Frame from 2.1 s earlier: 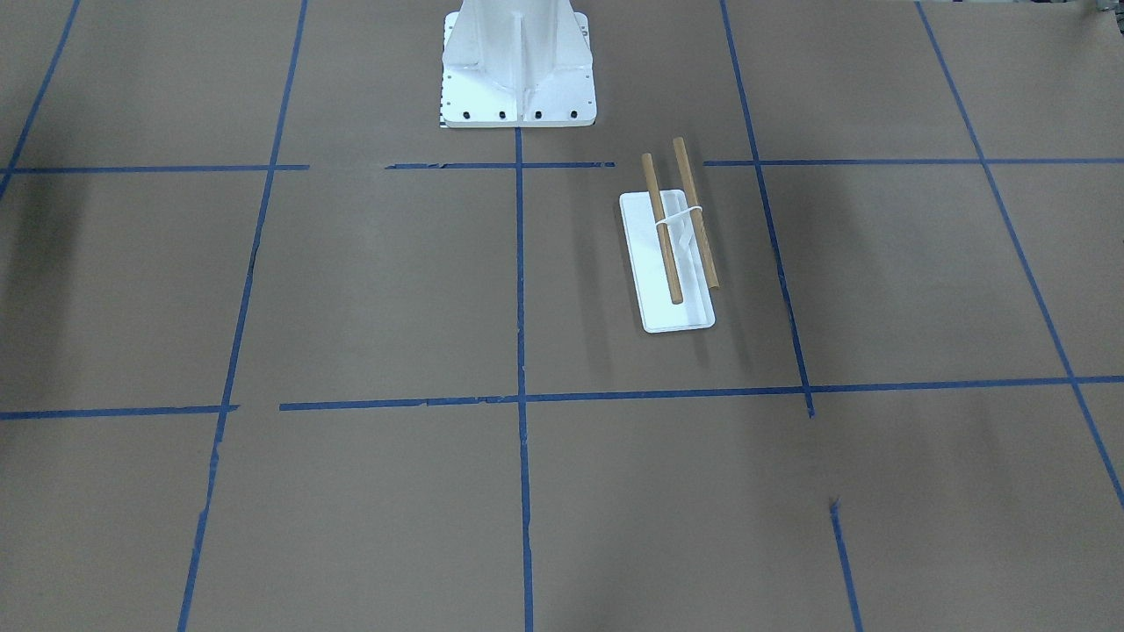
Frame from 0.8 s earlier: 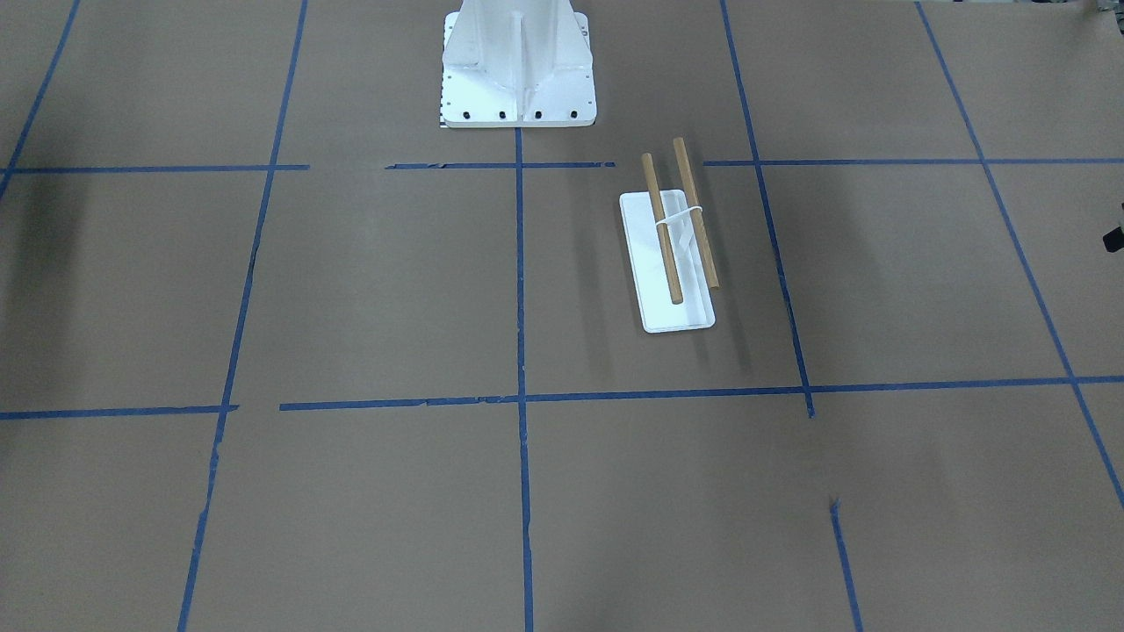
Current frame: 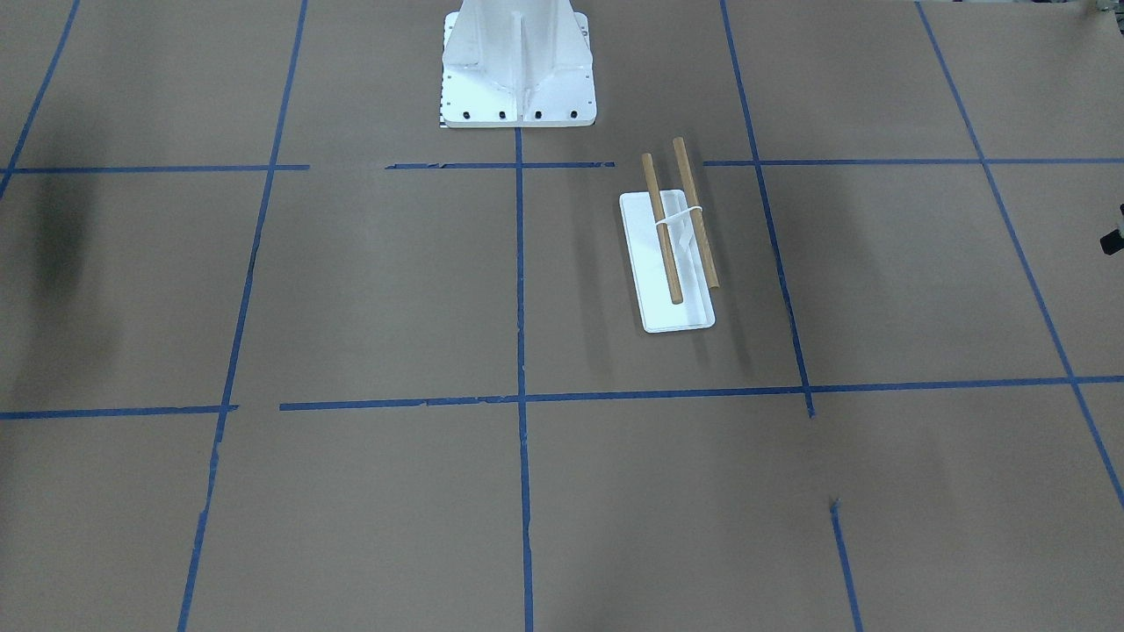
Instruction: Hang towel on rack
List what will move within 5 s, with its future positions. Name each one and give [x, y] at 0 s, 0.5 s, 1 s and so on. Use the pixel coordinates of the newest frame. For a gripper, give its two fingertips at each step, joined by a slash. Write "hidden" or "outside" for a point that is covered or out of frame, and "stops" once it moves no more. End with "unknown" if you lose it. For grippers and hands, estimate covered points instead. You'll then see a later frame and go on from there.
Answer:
purple towel: hidden hidden hidden hidden hidden hidden [281, 321] [371, 271] [462, 221] [496, 201] [508, 196]
robot's left gripper: outside/[1104, 251] outside/[1104, 252] outside/[1103, 250] outside/[1097, 246] outside/[1098, 249] outside/[1099, 251] [1089, 272]/[1031, 252] [920, 261]/[875, 247] [764, 232]/[719, 232] [657, 216]/[610, 226] [599, 203]/[549, 216]
robot's right gripper: outside outside outside outside outside [8, 308]/[8, 308] [218, 271]/[218, 271] [378, 195]/[378, 195] [450, 136]/[450, 136] [493, 105]/[493, 105] [516, 88]/[516, 88]

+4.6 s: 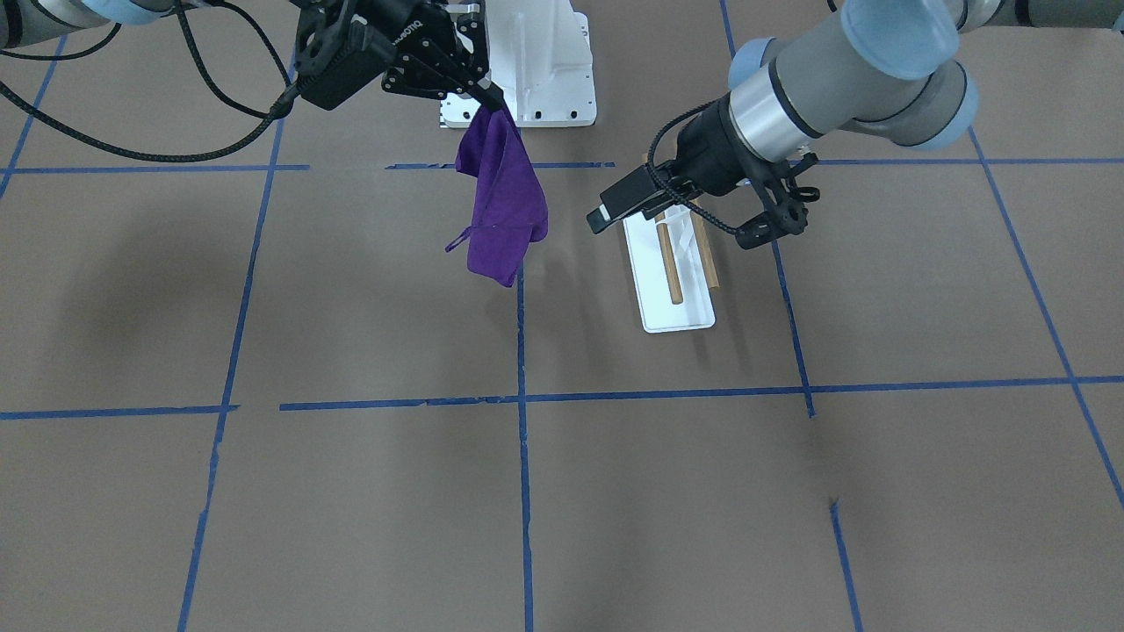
robot's left gripper: [642, 214]/[594, 225] [592, 199]/[542, 212] [563, 188]/[509, 199] [548, 193]/[493, 203] [531, 201]/[502, 205] [523, 201]/[523, 201] [549, 192]/[530, 197] [563, 165]/[516, 182] [551, 160]/[504, 177] [542, 158]/[499, 171] [521, 160]/[505, 164]
robot's right gripper: [500, 100]/[500, 100] [517, 88]/[517, 88] [518, 89]/[518, 89] [519, 88]/[519, 88] [518, 87]/[518, 87] [516, 86]/[516, 86] [511, 91]/[511, 91] [503, 110]/[503, 110] [505, 103]/[505, 103] stops

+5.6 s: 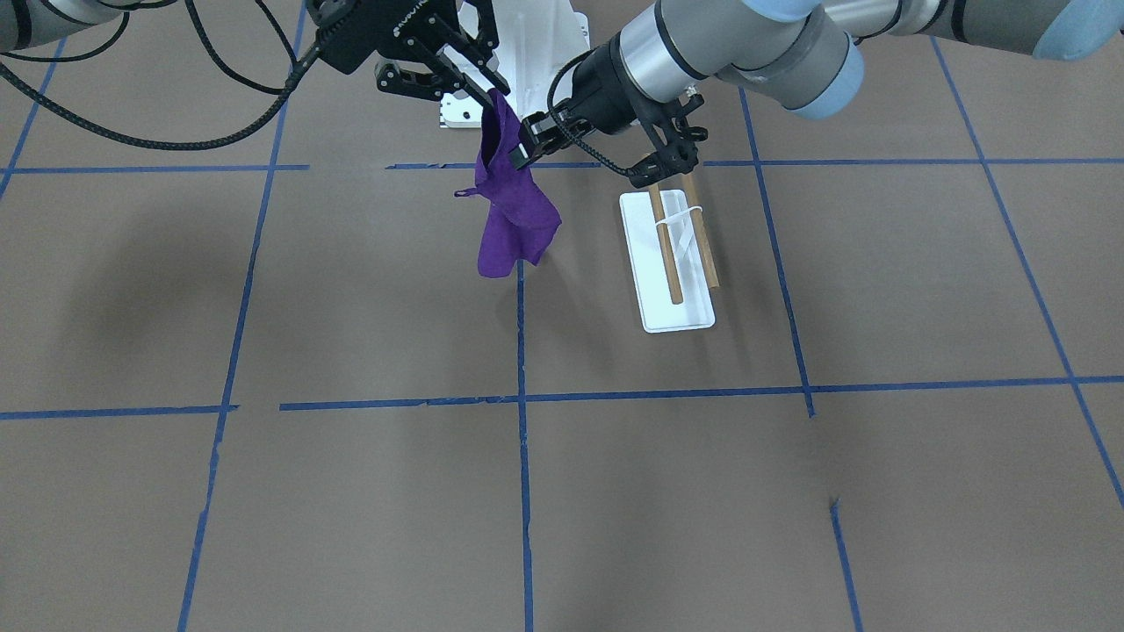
purple towel: [513, 193] [575, 209] [637, 225] [698, 241] [692, 247] [681, 253] stops
robot's left gripper: [514, 162]/[512, 162] [554, 162]/[553, 162] [681, 187]/[680, 187] [784, 214]/[783, 214] [801, 231]/[794, 232] [837, 239]/[798, 244] [919, 267]/[868, 256] [1084, 267]/[1020, 247] outside outside outside
robot's right gripper: [505, 87]/[491, 99] [396, 55]/[338, 104] [292, 107]/[226, 146] [278, 140]/[213, 172] [273, 148]/[207, 178] [221, 174]/[155, 196] [60, 246]/outside outside outside outside outside

